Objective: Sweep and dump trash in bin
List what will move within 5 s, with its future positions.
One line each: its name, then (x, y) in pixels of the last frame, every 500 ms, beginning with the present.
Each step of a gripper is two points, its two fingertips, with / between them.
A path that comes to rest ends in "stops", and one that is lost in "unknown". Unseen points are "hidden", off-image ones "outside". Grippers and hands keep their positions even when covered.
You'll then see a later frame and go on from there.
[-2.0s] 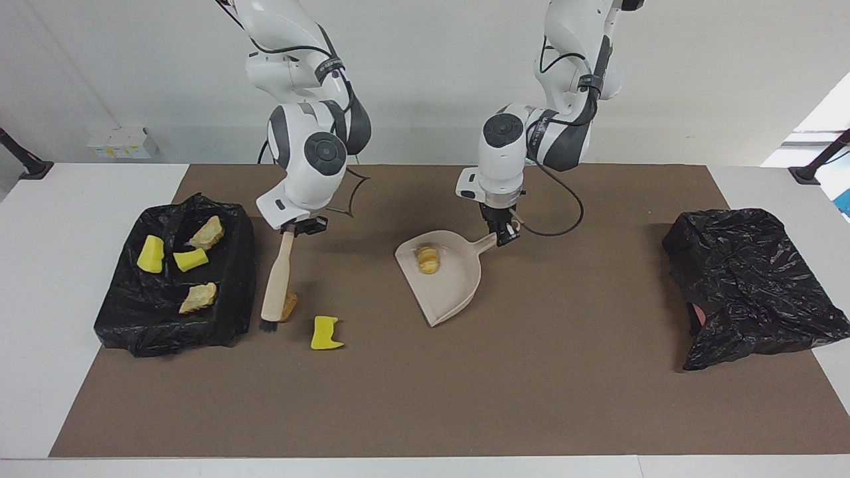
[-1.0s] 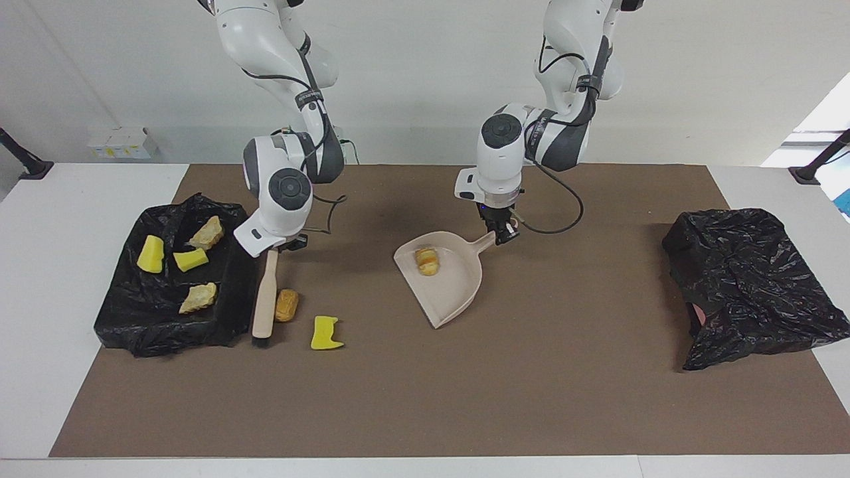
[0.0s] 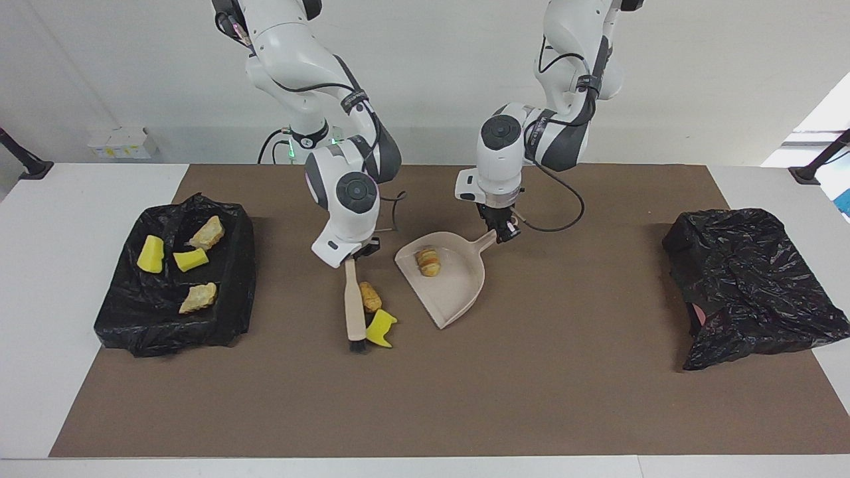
beige hand brush: (353, 304) (401, 275) (415, 260) (401, 249) (401, 231) (413, 212) (421, 200) (427, 195) stops
beige dustpan: (444, 274) (446, 274) (450, 276) (461, 280) (491, 280) (554, 270) (626, 254) (696, 235) (749, 232) (779, 238) (816, 239)
yellow sponge scrap: (380, 328) (429, 295) (452, 286) (461, 292) (491, 292) (553, 284) (625, 268) (697, 249) (750, 245) (774, 254) (792, 266)
oblong brown bread piece: (369, 296) (415, 266) (437, 248) (447, 253) (479, 249) (541, 238) (612, 223) (680, 207) (723, 211) (717, 239) (716, 251)
ridged golden pastry piece: (428, 262) (430, 259) (449, 258) (460, 263) (490, 261) (551, 252) (621, 238) (690, 221) (743, 218) (755, 227) (741, 245)
robot's left gripper: (492, 233)/(499, 241) (493, 232)/(501, 240) (494, 233)/(501, 240) (509, 246)/(516, 255) (549, 247)/(556, 258) (623, 245)/(630, 256) (697, 235)/(705, 246) (768, 214)/(776, 225) (833, 201)/(841, 212) outside outside
robot's right gripper: (346, 258)/(356, 258) (384, 232)/(393, 231) (395, 216)/(405, 214) (385, 210)/(395, 208) (386, 188)/(396, 188) (409, 172)/(419, 171) (413, 162)/(423, 162) (417, 160)/(426, 159) (421, 159)/(429, 159) (421, 163)/(430, 163) (417, 164)/(432, 164)

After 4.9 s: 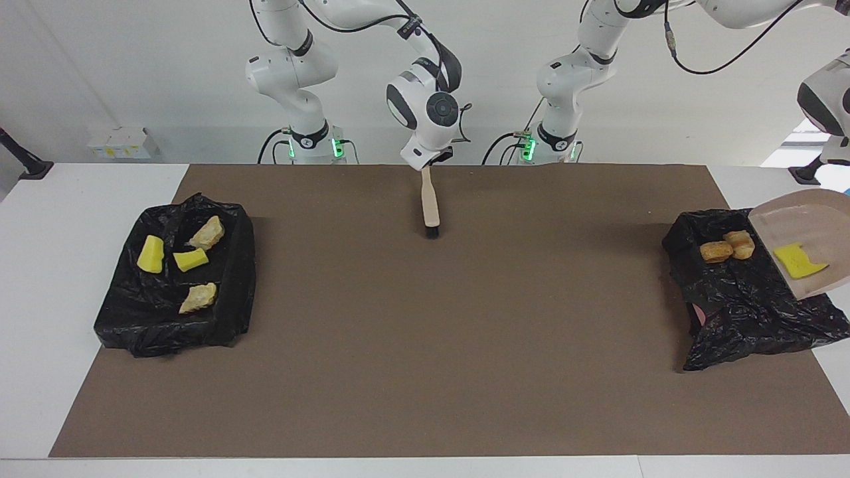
beige dustpan: (810, 239) (829, 239) (809, 242) (739, 247) (658, 257) (568, 264) (492, 269) (439, 284) (431, 296) stops
yellow sponge scrap: (798, 262) (780, 282) (782, 296) stops
robot's left gripper: outside outside outside (829, 201)/(837, 214) (735, 218)/(744, 230) (624, 218)/(633, 228) (525, 209)/(536, 215) (453, 222)/(465, 225) (434, 241)/(446, 243) (439, 241)/(474, 243) (530, 257)/(569, 256)
robot's right gripper: (419, 164)/(430, 164) (408, 173)/(437, 174) (366, 197)/(400, 198) (320, 197)/(357, 199) (293, 195)/(335, 198) (263, 193)/(307, 199) (229, 180)/(275, 189) (207, 167)/(255, 176) (214, 166)/(261, 173) (211, 167)/(258, 173) (216, 162)/(262, 168)

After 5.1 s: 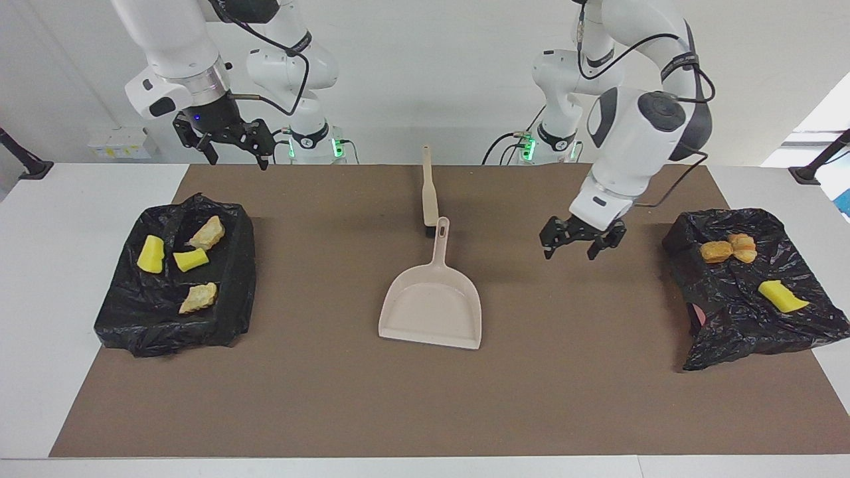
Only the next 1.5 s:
robot's left gripper: (550, 256)/(590, 257) (633, 235)/(675, 237) (662, 199)/(705, 199) (668, 176)/(713, 175)

